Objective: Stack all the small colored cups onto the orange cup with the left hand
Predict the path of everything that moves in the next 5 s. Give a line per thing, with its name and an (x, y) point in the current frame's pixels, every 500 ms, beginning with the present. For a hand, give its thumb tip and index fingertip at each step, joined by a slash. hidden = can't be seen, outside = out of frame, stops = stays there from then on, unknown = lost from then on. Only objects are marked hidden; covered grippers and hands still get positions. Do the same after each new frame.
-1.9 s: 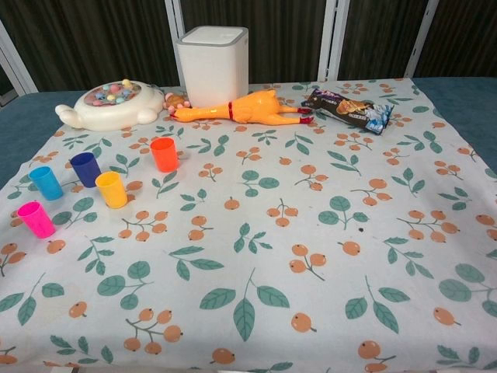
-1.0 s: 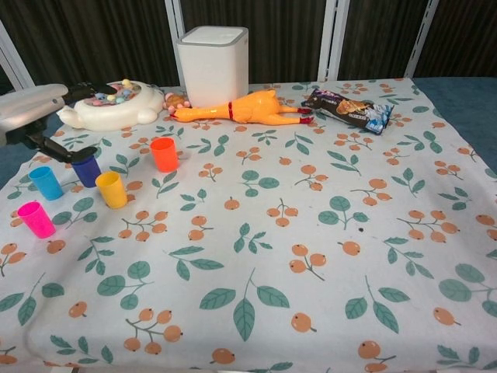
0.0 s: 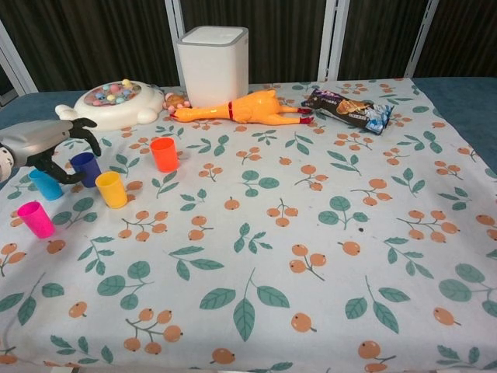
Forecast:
dark blue cup: (86, 170) (85, 169) (114, 126) (135, 130) (144, 134) (147, 137) (158, 150) (163, 155) stops
left robot hand: (85, 175)/(99, 155) (82, 174)/(96, 157) (112, 131)/(123, 113) (133, 135)/(146, 117) (144, 139)/(156, 122) (147, 144)/(160, 126) (146, 143)/(163, 105) (119, 166)/(144, 112) (107, 190)/(132, 152) (104, 196)/(124, 172) (104, 194)/(119, 175)

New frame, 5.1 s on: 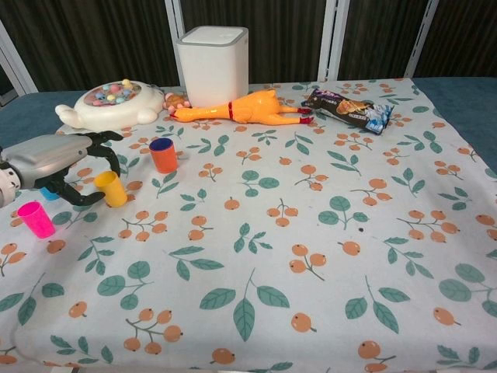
yellow cup: (111, 189) (134, 138) (147, 123) (151, 130) (159, 145) (163, 153) stops
light blue cup: (46, 183) (46, 183) (46, 183) (46, 183) (46, 183) (46, 183) (46, 183) (46, 183) (46, 183) (63, 156) (101, 107)
left robot hand: (104, 194)/(119, 176) (128, 143)/(141, 125) (141, 127)/(154, 109) (146, 134)/(158, 116) (144, 138)/(162, 102) (100, 151)/(122, 106) (43, 181)/(65, 148) (36, 191)/(56, 167) (42, 187)/(57, 170) (59, 160)/(72, 145) (98, 111)/(110, 94)

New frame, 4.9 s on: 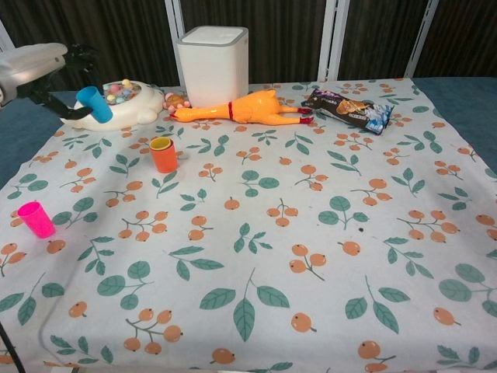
light blue cup: (95, 105) (128, 115) (151, 123) (152, 129) (156, 137) (162, 148) (163, 152) stops
pink cup: (36, 220) (36, 220) (36, 220) (36, 220) (36, 220) (36, 220) (36, 220) (36, 220) (36, 219) (36, 220) (50, 190)
left robot hand: (92, 110)/(103, 92) (126, 119)/(135, 103) (149, 127)/(159, 111) (150, 133)/(160, 117) (150, 138)/(163, 114) (138, 139)/(158, 95) (74, 182)/(103, 121) (36, 220)/(64, 174) (30, 227)/(53, 200) (29, 226)/(46, 208) (45, 197)/(60, 180)

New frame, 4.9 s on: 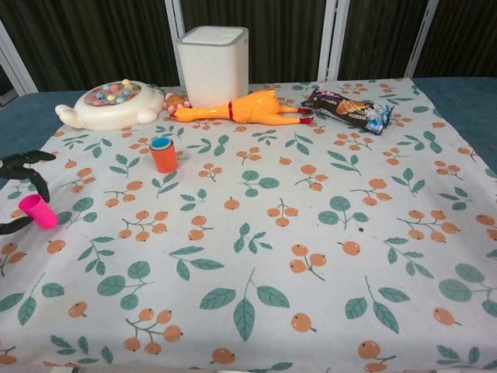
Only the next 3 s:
pink cup: (38, 211) (100, 104) (146, 106) (155, 124) (148, 133) (159, 147) (162, 151)
left robot hand: (32, 218)/(48, 201) (96, 110)/(107, 92) (144, 110)/(152, 96) (152, 128)/(162, 113) (145, 137)/(155, 122) (145, 142)/(159, 102) outside

